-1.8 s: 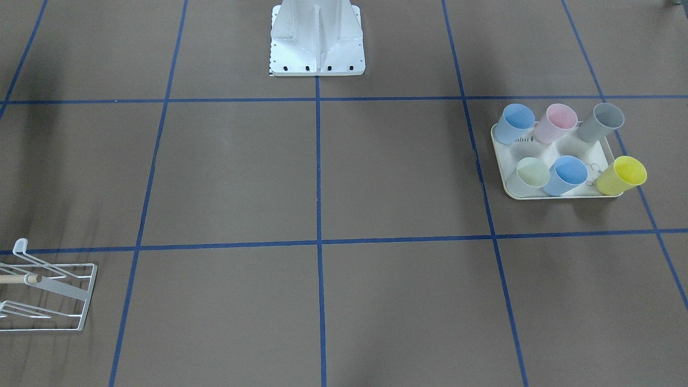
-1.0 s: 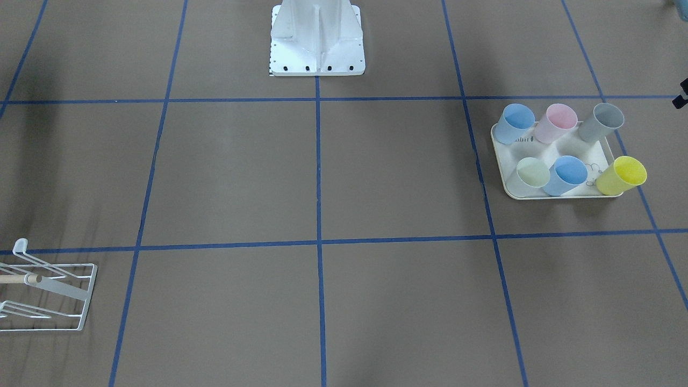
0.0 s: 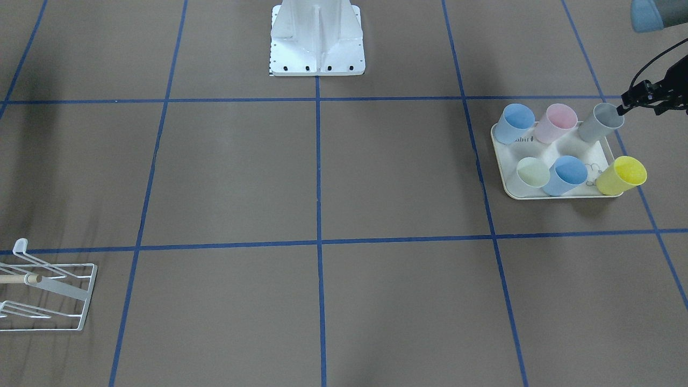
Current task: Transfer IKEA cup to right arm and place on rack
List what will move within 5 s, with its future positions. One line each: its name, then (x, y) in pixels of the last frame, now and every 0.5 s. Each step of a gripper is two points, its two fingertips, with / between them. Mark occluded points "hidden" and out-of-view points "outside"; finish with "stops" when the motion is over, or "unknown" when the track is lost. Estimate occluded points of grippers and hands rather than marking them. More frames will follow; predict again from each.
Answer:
grey cup: (601, 123) (601, 123) (601, 123) (602, 121) (611, 112) (619, 104) (606, 102) (546, 114) (485, 127) (410, 127) (324, 112)
robot's left gripper: (655, 112)/(621, 112) (653, 110)/(619, 111) (641, 111)/(609, 112) (633, 113)/(604, 114) (616, 116)/(612, 116) (618, 99)/(616, 99) (643, 91)/(642, 91) (627, 106)/(626, 106) (531, 119)/(531, 119) (413, 124)/(412, 124) (332, 104)/(332, 104)
robot's right gripper: outside outside outside outside outside outside outside outside (42, 164)/outside (137, 163)/(100, 182) (207, 119)/(177, 142)

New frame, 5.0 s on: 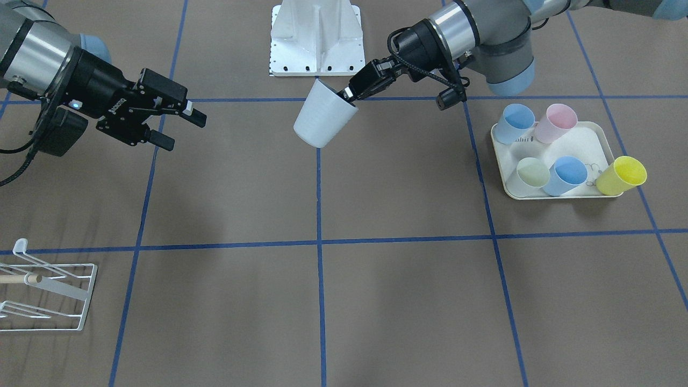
grey cup: (324, 114) (329, 83) (329, 59) (321, 42) (311, 28) (309, 26) (311, 27) (312, 28) (305, 26) (234, 75) (142, 141)
robot's left gripper: (334, 106)/(334, 105) (329, 75)/(329, 75) (332, 52)/(333, 52) (321, 30)/(321, 30) (312, 21)/(313, 21) (312, 18)/(312, 18) (313, 17)/(314, 17) (313, 19)/(314, 19) (318, 19)/(329, 16) (347, 46)/(368, 36) (352, 74)/(368, 61)
robot's right gripper: (204, 122)/(174, 145) (255, 69)/(237, 100) (285, 33)/(278, 69) (290, 20)/(288, 56) (294, 18)/(294, 53) (295, 18)/(297, 51) (298, 17)/(300, 48) (302, 19)/(305, 43) (297, 16)/(301, 41) (227, 69)/(233, 94) (126, 169)/(114, 186)

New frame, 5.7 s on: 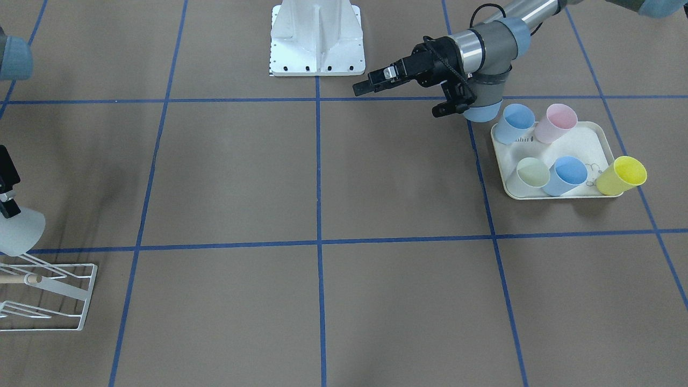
grey cup: (16, 231) (18, 236) (20, 240) (22, 245) (28, 249) stops
robot's left gripper: (354, 91)/(368, 79) (354, 96)/(367, 86) (355, 96)/(368, 86) (355, 96)/(368, 86) (370, 104)/(383, 92) (443, 125)/(458, 99) (554, 169)/(554, 145) outside/(669, 185) outside (684, 183)/(654, 176) (664, 182)/(636, 175)
robot's right gripper: (12, 215)/outside outside (6, 228)/outside (25, 236)/outside (35, 244)/outside (65, 229)/(21, 237) (106, 193)/(66, 204) (131, 182)/(93, 194) (147, 179)/(110, 191) (161, 177)/(124, 189) (166, 176)/(130, 188)

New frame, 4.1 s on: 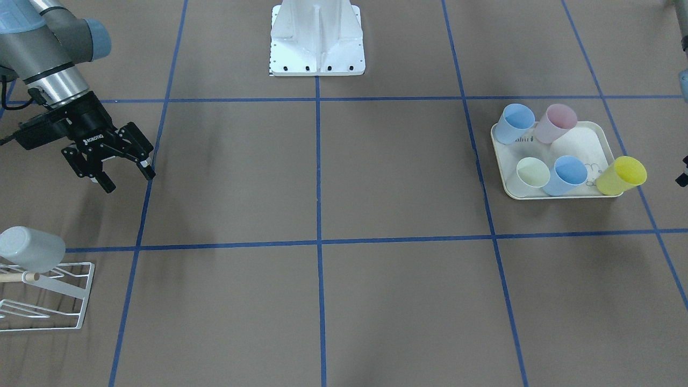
yellow cup: (621, 175) (621, 175) (621, 175) (625, 170) (629, 164) (633, 159) (585, 164) (525, 162) (437, 126) (349, 90) (301, 73)
robot's left gripper: outside/(682, 185) (679, 183)/(649, 175) (660, 183)/(634, 175) (648, 183)/(634, 179) (639, 179)/(638, 179) (651, 163)/(651, 162) (638, 160)/(637, 160) (537, 169)/(537, 169) (383, 135)/(383, 135) (335, 92)/(335, 92) (313, 76)/(313, 75)
robot's right gripper: (150, 179)/(113, 191) (164, 177)/(127, 189) (166, 176)/(130, 188) (167, 176)/(131, 188) (169, 175)/(133, 187) (172, 174)/(136, 186) (187, 167)/(156, 181) (201, 133)/(181, 155) (228, 95)/(219, 121) (232, 56)/(236, 86) (235, 49)/(240, 80)

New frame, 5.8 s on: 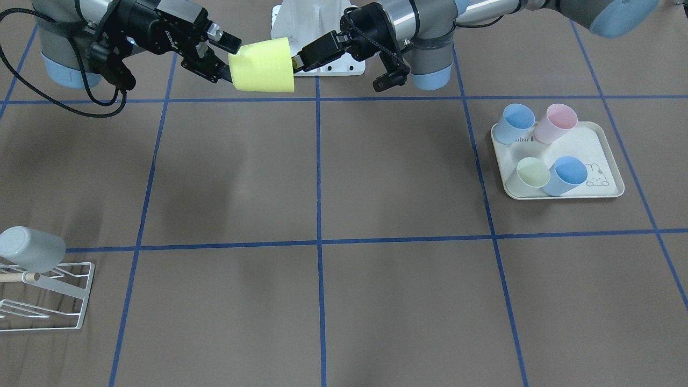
yellow cup: (263, 66) (259, 61) (254, 56) (248, 54) (240, 55) (218, 68) (124, 138) (73, 176) hidden hidden hidden
robot's left gripper: (279, 72)/(279, 72) (272, 67)/(272, 67) (268, 65)/(268, 64) (266, 60)/(266, 59) (268, 59)/(270, 51) (287, 66)/(291, 47) (306, 96)/(301, 75) (311, 111)/(303, 93) (312, 116)/(304, 100) (313, 119)/(305, 104) (315, 124)/(306, 110)
robot's right gripper: (240, 49)/(245, 80) (244, 51)/(248, 80) (245, 53)/(249, 81) (248, 56)/(251, 78) (245, 55)/(249, 75) (219, 67)/(225, 88) (130, 141)/(129, 158) (10, 206)/outside outside outside outside

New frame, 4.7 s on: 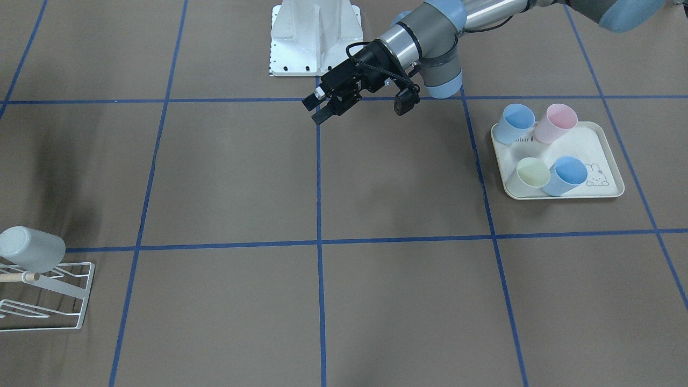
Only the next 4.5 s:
robot's left gripper: (314, 121)/(305, 107) (315, 125)/(306, 111) (315, 127)/(306, 114) (315, 128)/(306, 114) (321, 130)/(312, 115) (386, 149)/(369, 131) (436, 130)/(416, 108) (440, 116)/(419, 91) (458, 120)/(437, 99) (522, 136)/(494, 122)
robot's right gripper: outside outside outside outside outside (28, 231)/outside (106, 235)/(60, 247) (123, 211)/(79, 227) (141, 186)/(99, 207) (132, 174)/(91, 192)

